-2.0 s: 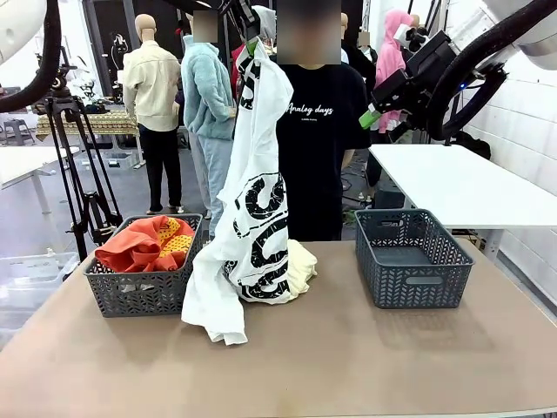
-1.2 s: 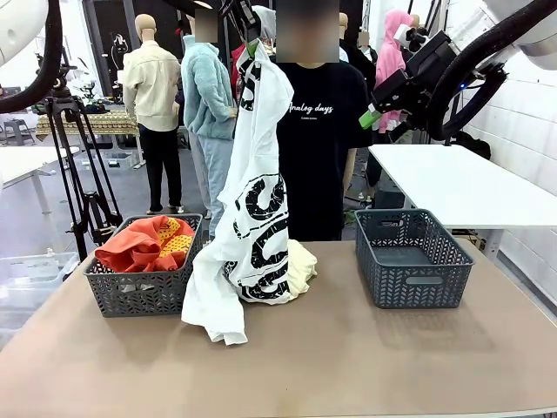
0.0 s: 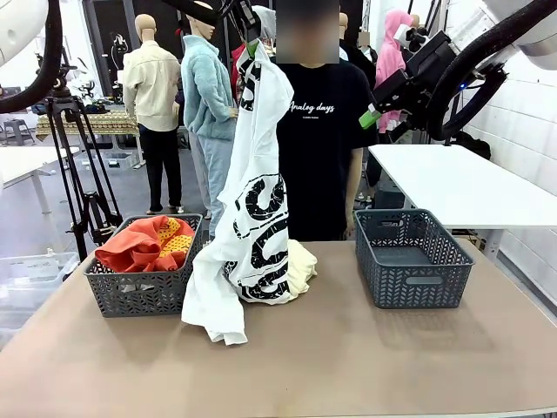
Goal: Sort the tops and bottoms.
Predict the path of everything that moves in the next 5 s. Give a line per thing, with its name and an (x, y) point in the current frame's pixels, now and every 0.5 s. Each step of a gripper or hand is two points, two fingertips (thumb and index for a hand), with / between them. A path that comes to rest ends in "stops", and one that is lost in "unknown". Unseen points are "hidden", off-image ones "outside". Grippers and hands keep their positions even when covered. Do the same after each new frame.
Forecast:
white T-shirt with black print: (247, 218) (247, 218) (247, 218) (247, 218) (247, 218) (244, 210) (230, 196) (210, 189) (190, 181) (173, 178) (160, 181)
hand on the left: outside (127, 167)/(120, 163) (139, 152)/(137, 160) (145, 160)/(148, 175) (146, 161)/(150, 178) (144, 161)/(148, 177) (144, 161)/(149, 179) outside outside outside outside
hand on the right: (346, 231)/(348, 239) (350, 233)/(354, 241) (355, 232)/(360, 241) (355, 232)/(360, 241) (350, 232)/(355, 241) (344, 232)/(350, 240) stops
robot's left gripper: (256, 53)/(256, 53) (256, 53)/(256, 53) (256, 53)/(256, 53) (256, 53)/(256, 53) (256, 53)/(256, 53) (256, 52)/(255, 52) outside outside outside outside outside

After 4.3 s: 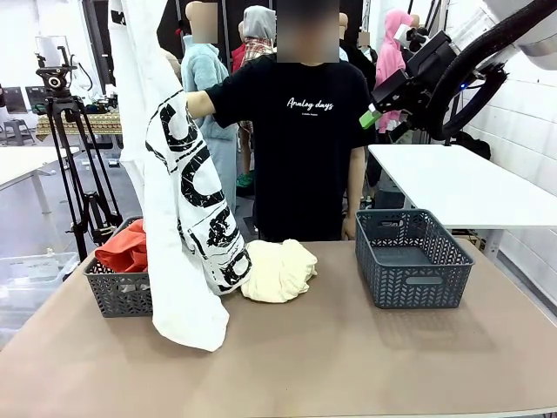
white T-shirt with black print: (178, 177) (165, 180) (152, 182) (140, 185) (138, 193) (143, 205) (151, 235) (154, 249) (157, 260) (157, 262) (158, 266)
hand on the left: outside outside outside outside outside (202, 197)/(197, 201) (228, 218)/(222, 226) (242, 228)/(237, 238) (246, 229)/(240, 238) stops
robot's left gripper: outside outside outside outside outside (82, 17)/(82, 16) (100, 134)/(99, 134) (103, 138)/(103, 137) (146, 225)/(145, 225) (148, 233)/(148, 233) (155, 255)/(155, 255)

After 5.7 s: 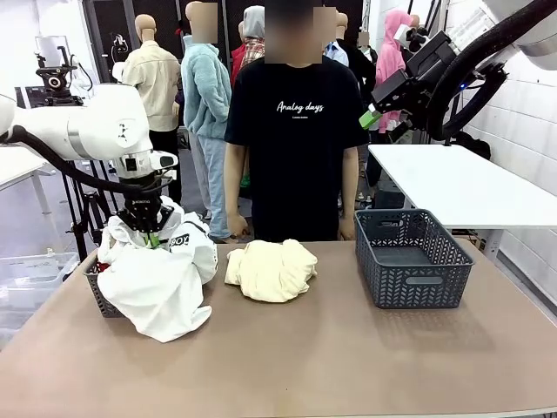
robot's left gripper: (155, 245)/(152, 245) (162, 240)/(142, 240) (170, 225)/(135, 224) (170, 225)/(135, 225) (170, 225)/(135, 225) (170, 223)/(135, 223) (173, 168)/(137, 165) (161, 157)/(127, 158) (151, 161)/(116, 162) (171, 136)/(136, 131) (164, 136)/(128, 129)

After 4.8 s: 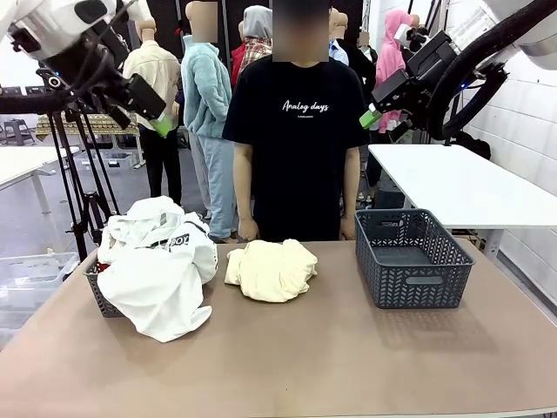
robot's right gripper: (392, 140)/(365, 126) (367, 153)/(341, 140) (336, 163)/(311, 153) (330, 166)/(303, 158) (309, 199)/(278, 203) (317, 235)/(286, 241) (314, 256)/(284, 261) (303, 259)/(275, 264) (299, 262)/(274, 267) (292, 264)/(280, 266) (289, 270)/(288, 270)

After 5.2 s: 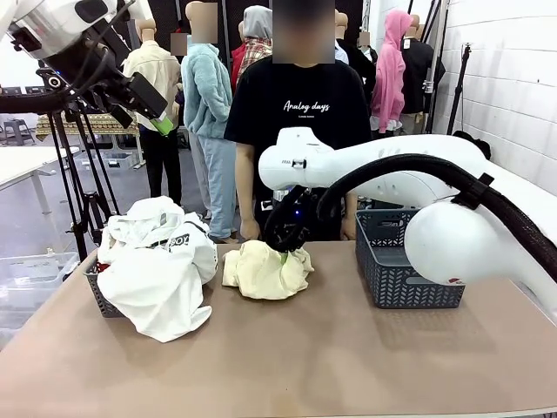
pale yellow garment: (268, 270) (285, 220) (289, 200) (289, 196) (299, 170) (304, 156) stops
hand on the left: (259, 234)/(253, 242) (259, 234)/(253, 242) outside outside (260, 234)/(254, 242) (260, 234)/(254, 242) (246, 230)/(239, 236) (182, 197)/(173, 200) (147, 132)/(142, 141) (149, 140)/(152, 157) (147, 138)/(146, 153)
hand on the right: (341, 233)/(346, 240) (342, 233)/(347, 240) (342, 233)/(347, 240) (342, 233)/(347, 240) (342, 233)/(347, 240) (343, 233)/(348, 240) (345, 232)/(351, 240) (353, 231)/(358, 241) stops
robot's right gripper: (288, 265)/(287, 266) (286, 200)/(285, 200) (281, 129)/(280, 129) (283, 133)/(281, 133) (296, 75)/(295, 75) stops

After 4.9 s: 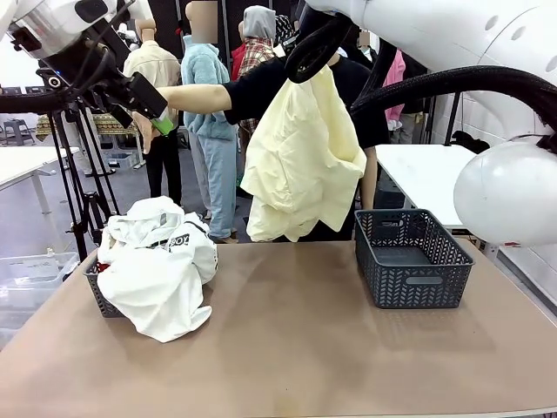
pale yellow garment: (302, 160) (302, 160) (294, 159) (271, 162) (249, 164) (217, 168) (173, 175) (165, 194) (165, 217) (165, 226) (166, 234)
hand on the left: (147, 138)/(146, 153) (146, 138)/(144, 154) (146, 132)/(142, 147) (144, 131)/(141, 147) (141, 130)/(141, 146) (139, 130)/(140, 145) outside outside (138, 127)/(146, 140) (138, 126)/(146, 139) (144, 126)/(150, 141)
hand on the right: (356, 231)/(361, 241) (351, 232)/(356, 240) (349, 232)/(354, 240) (348, 232)/(353, 240) stops
robot's left gripper: (168, 131)/(131, 124) (162, 125)/(126, 118) (120, 83)/(78, 74) (124, 86)/(83, 78) stops
robot's right gripper: (298, 79)/(297, 79) (298, 79)/(297, 79) (284, 77)/(282, 77) (215, 73)/(214, 72) (231, 70)/(229, 70) (190, 88)/(189, 88) (131, 96)/(129, 96) (112, 164)/(110, 163) (122, 181)/(120, 181) (127, 193)/(126, 193) (139, 249)/(138, 249)

